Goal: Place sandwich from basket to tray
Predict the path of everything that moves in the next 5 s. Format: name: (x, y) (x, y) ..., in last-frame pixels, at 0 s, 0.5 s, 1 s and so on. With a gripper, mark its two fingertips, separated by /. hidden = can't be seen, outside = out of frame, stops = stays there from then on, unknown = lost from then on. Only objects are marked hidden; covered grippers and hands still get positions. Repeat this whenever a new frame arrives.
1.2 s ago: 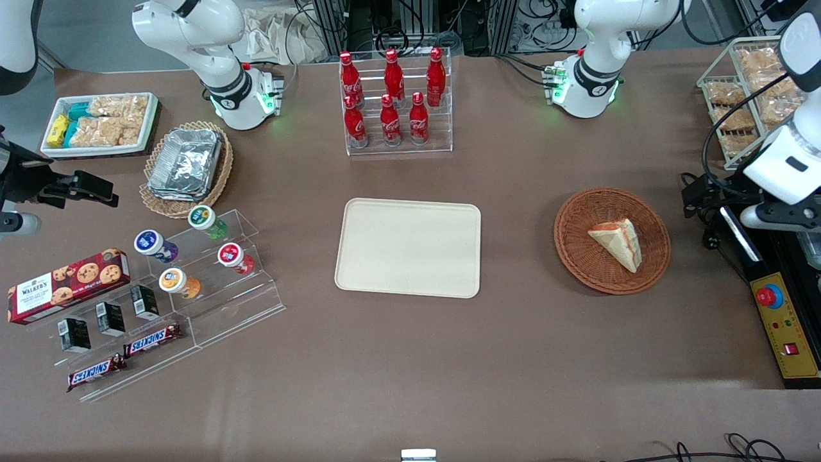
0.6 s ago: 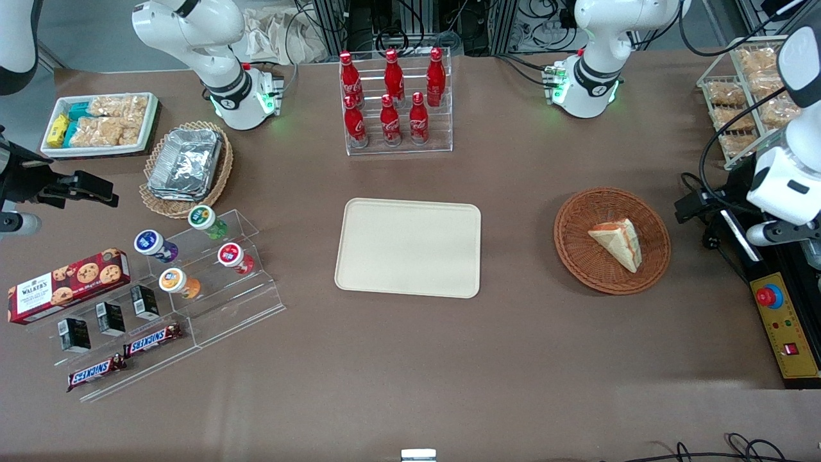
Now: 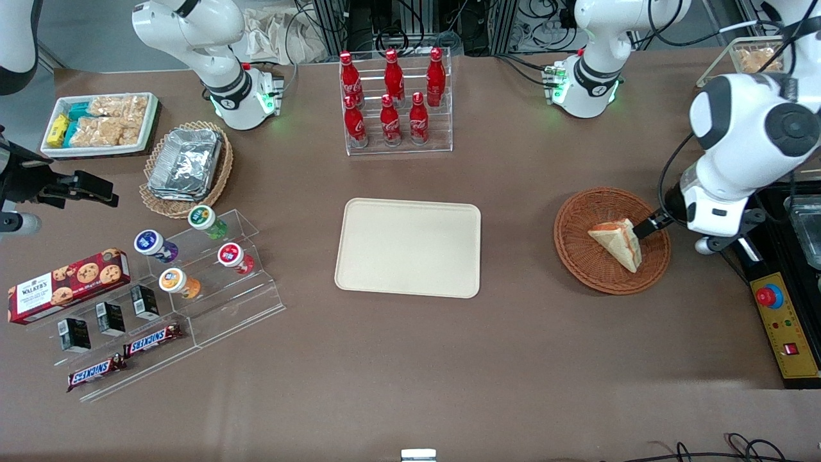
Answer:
triangular sandwich: (620, 241) (620, 241) (620, 241) (622, 242) (637, 243) (633, 239) (616, 233) (533, 236) (482, 251) (467, 259) (462, 258)
gripper: (638, 236)/(669, 215) (625, 242)/(648, 218) (613, 242)/(633, 218) (613, 244)/(627, 226) (628, 245)/(635, 236) (669, 229)/(678, 223) (629, 220)/(639, 218) (524, 222)/(533, 221) (474, 236)/(482, 236) (467, 248)/(474, 248) (457, 249)/(470, 248)

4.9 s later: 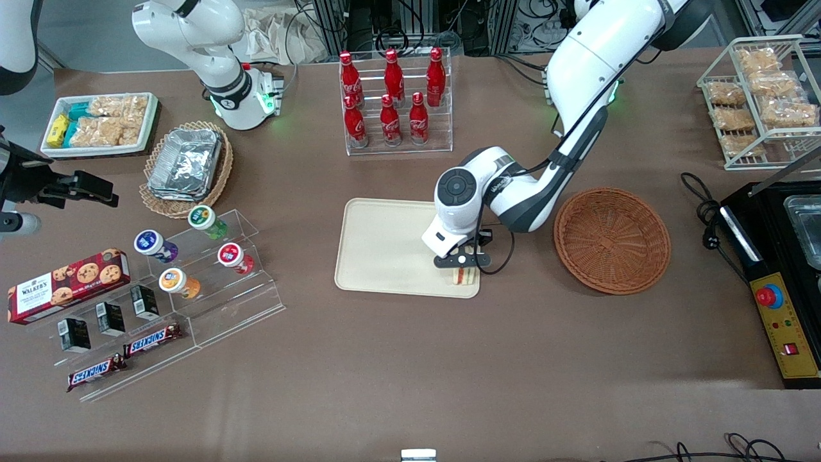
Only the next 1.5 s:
gripper: (460, 249)/(469, 248) (448, 254)/(480, 252) (482, 242)/(521, 233) (602, 211)/(649, 207)

